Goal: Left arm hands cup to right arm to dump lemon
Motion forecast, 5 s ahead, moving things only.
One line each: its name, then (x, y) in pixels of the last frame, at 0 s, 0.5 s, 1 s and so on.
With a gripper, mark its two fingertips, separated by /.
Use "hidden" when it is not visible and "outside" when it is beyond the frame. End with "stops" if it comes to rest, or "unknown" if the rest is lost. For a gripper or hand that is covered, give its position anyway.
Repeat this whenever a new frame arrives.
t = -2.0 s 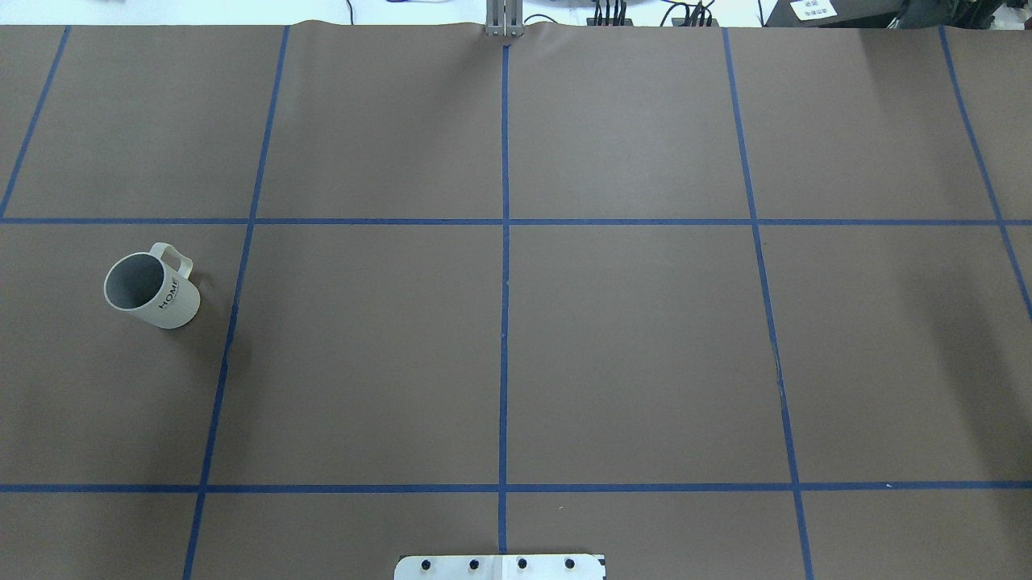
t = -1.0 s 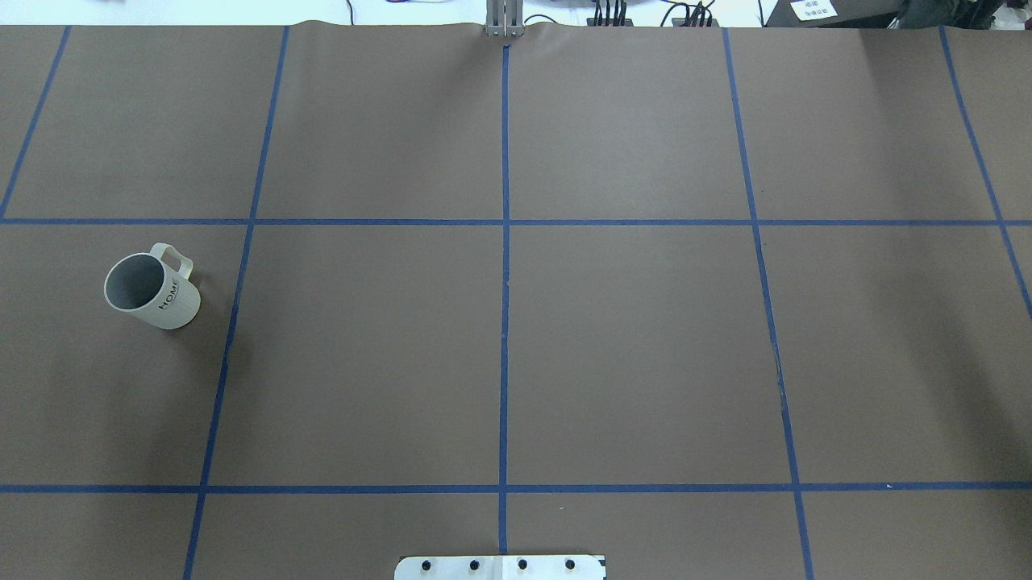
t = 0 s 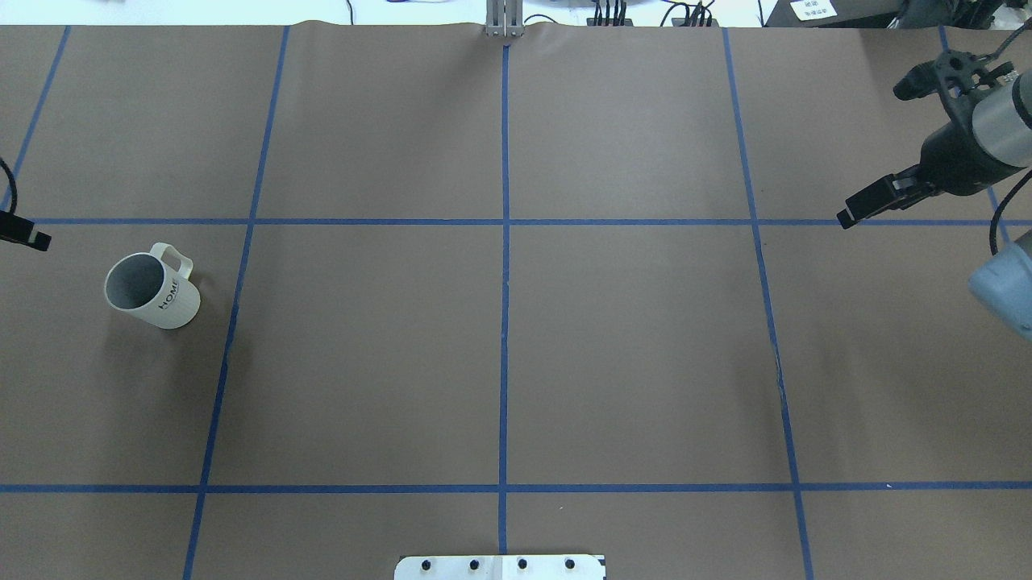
white mug: (155, 288) (161, 293) (168, 301) (169, 301) (171, 300) (175, 297) (196, 273) (304, 186) (381, 148) (457, 111) (486, 119)
robot's left gripper: outside/(41, 245) (80, 262)/(135, 262) (94, 269)/(148, 268) (96, 278)/(151, 277) (114, 296)/(160, 297) (143, 298)/(145, 298) (157, 279)/(160, 279) (257, 207)/(259, 206) (351, 147)/(353, 144) (419, 136)/(421, 133) (448, 142)/(451, 139)
robot's right gripper: (841, 222)/(895, 204) (818, 225)/(871, 207) (815, 224)/(868, 207) (813, 224)/(866, 207) (811, 226)/(864, 208) (807, 224)/(860, 206) (767, 200)/(814, 177) (695, 176)/(742, 141) (601, 152)/(653, 109) (545, 161)/(600, 113) (515, 183)/(571, 130)

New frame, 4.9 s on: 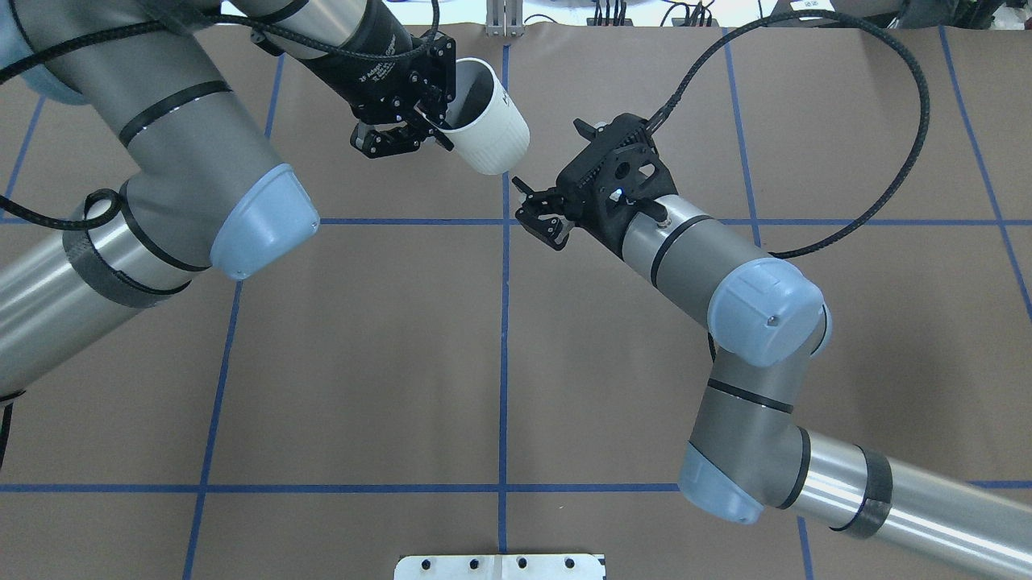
white mug: (484, 118) (497, 125) (510, 132) (523, 139) (534, 145) (541, 148) (548, 152) (567, 141) (639, 83) (759, 45) (888, 40)
robot's left gripper: (446, 142)/(448, 139) (458, 147)/(460, 144) (477, 160)/(479, 157) (489, 170)/(491, 167) (498, 173)/(500, 170) (500, 178)/(504, 173) (451, 171)/(500, 118) (341, 146)/(406, 91) (192, 178)/(258, 155) (28, 180)/(92, 194) outside
robot's right gripper: (519, 179)/(575, 127) (508, 189)/(564, 134) (507, 189)/(563, 134) (505, 189)/(561, 133) (505, 189)/(561, 134) (505, 186)/(556, 135) (515, 199)/(564, 150) (539, 180)/(592, 139) (600, 124)/(654, 92) (715, 76)/(768, 48) (861, 88)/(913, 62)

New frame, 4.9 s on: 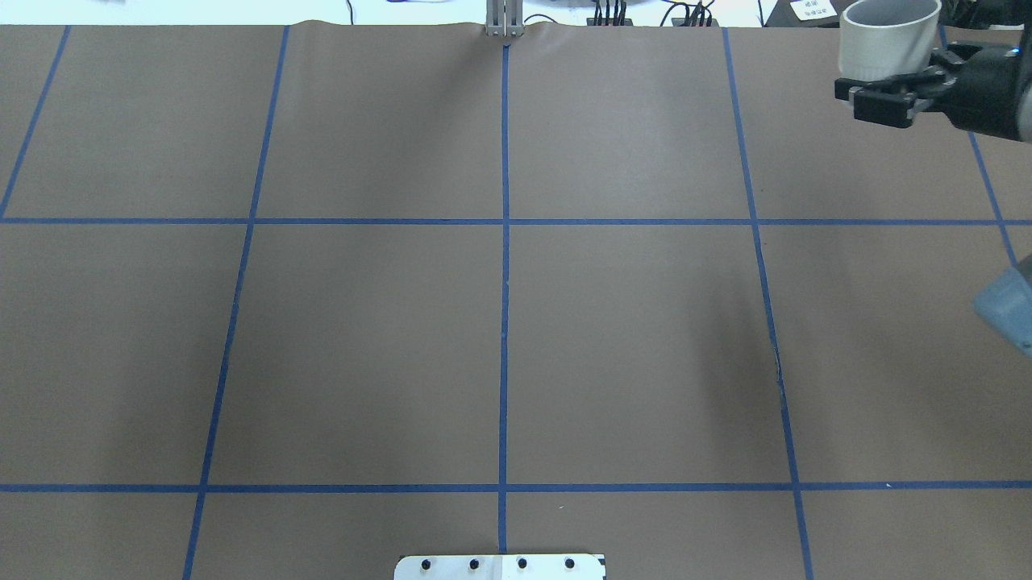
robot's right gripper: (836, 86)/(888, 59) (973, 116)/(1021, 98) outside outside outside outside outside outside outside outside outside

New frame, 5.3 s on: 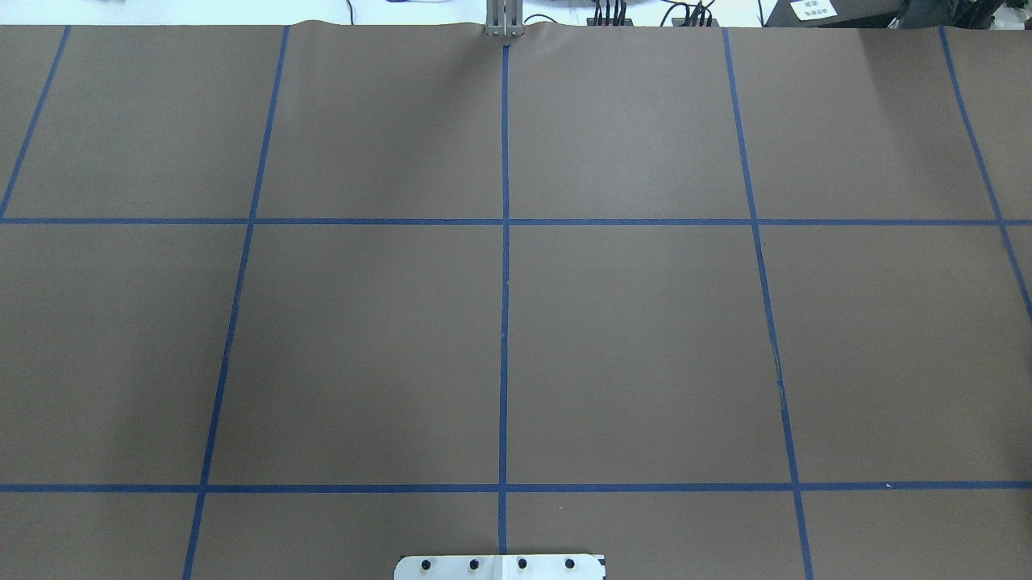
white mug: hidden hidden (1012, 113) (940, 79) (843, 67) (736, 66) (602, 92) (504, 120) (475, 134) (467, 136) (463, 138)
robot's left gripper: outside outside outside/(10, 180) (7, 129)/(68, 119) (134, 131)/(200, 104) (222, 138)/(292, 99) (288, 155)/(358, 117) (328, 147)/(391, 103) (366, 139)/(428, 91) (393, 153)/(444, 115) (417, 154)/(443, 135)
robot's right gripper: outside outside (1001, 126)/(996, 139) (898, 111)/(916, 102) (805, 83)/(836, 62) (701, 100)/(741, 70) (577, 122)/(625, 88) (478, 160)/(531, 127) (460, 172)/(512, 139) (452, 171)/(505, 138) (450, 175)/(503, 142)

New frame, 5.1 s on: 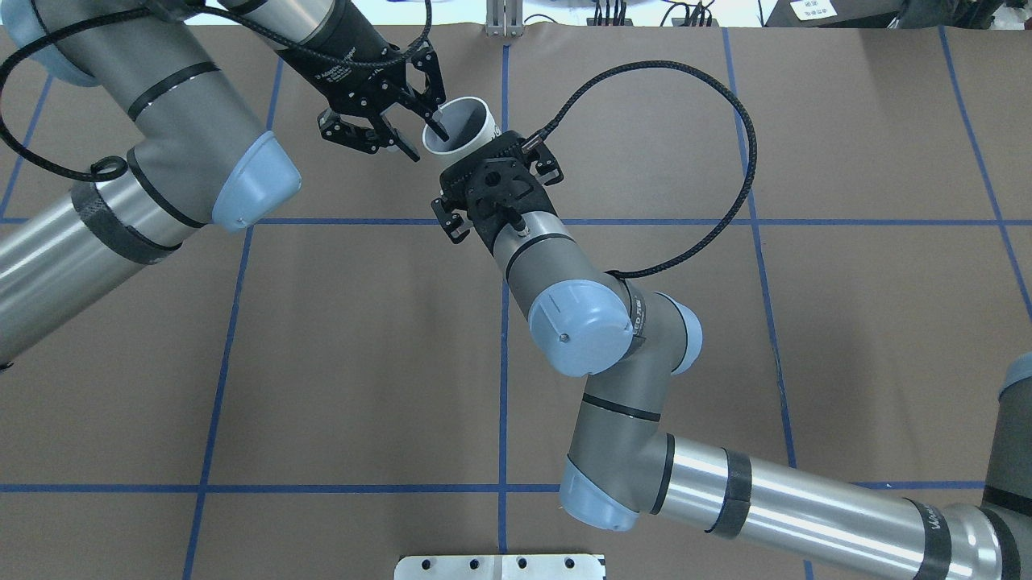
white mug: (463, 139) (464, 138) (466, 137) (467, 139) (469, 143) (468, 143) (452, 140) (413, 143) (305, 165) (179, 202) (115, 243)
robot's left gripper: (417, 154)/(443, 135) (422, 160)/(445, 144) (436, 159)/(439, 157) (436, 160)/(439, 157) (435, 157)/(438, 155) (433, 156)/(435, 154) (422, 148)/(424, 146) (383, 143)/(386, 141) (279, 164)/(282, 162) (141, 193)/(143, 193) (71, 237)/(74, 238)
robot's right gripper: (450, 175)/(503, 142) (448, 176)/(502, 143) (449, 178)/(505, 141) (448, 182)/(507, 141) (440, 191)/(503, 147) (451, 187)/(517, 142) (483, 158)/(549, 117) (566, 118)/(628, 85) (665, 126)/(728, 103) (756, 135)/(822, 122) (889, 127)/(953, 107)

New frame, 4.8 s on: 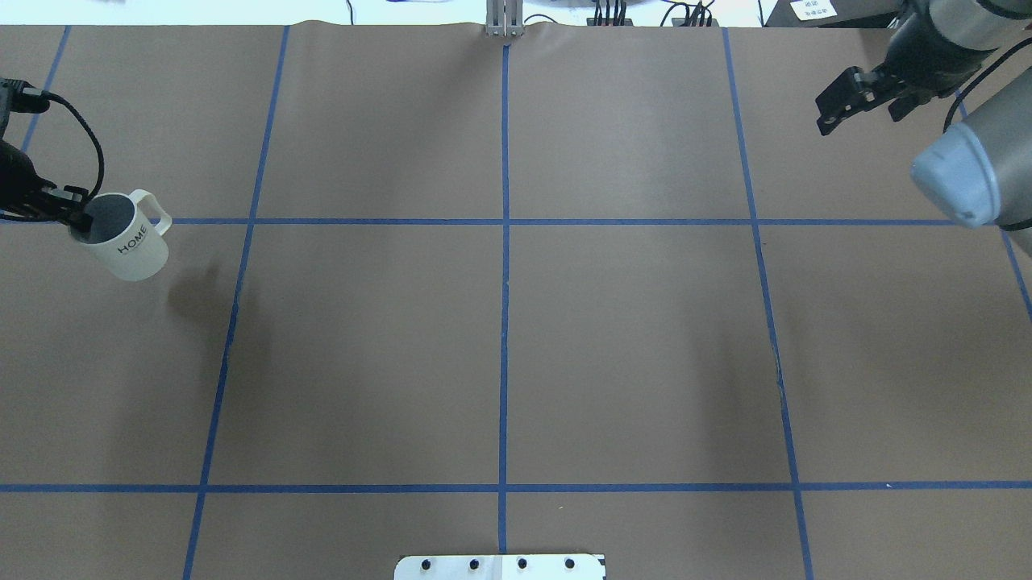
white mug: (122, 235) (107, 252) (102, 258) stops
robot's left gripper: (88, 222)/(91, 223) (68, 243)/(71, 243) (53, 234)/(77, 238) outside/(28, 214) outside outside outside outside stops
robot's right gripper: (822, 130)/(888, 116) (955, 125)/(1019, 103) (1004, 133)/outside outside outside outside outside outside outside stops

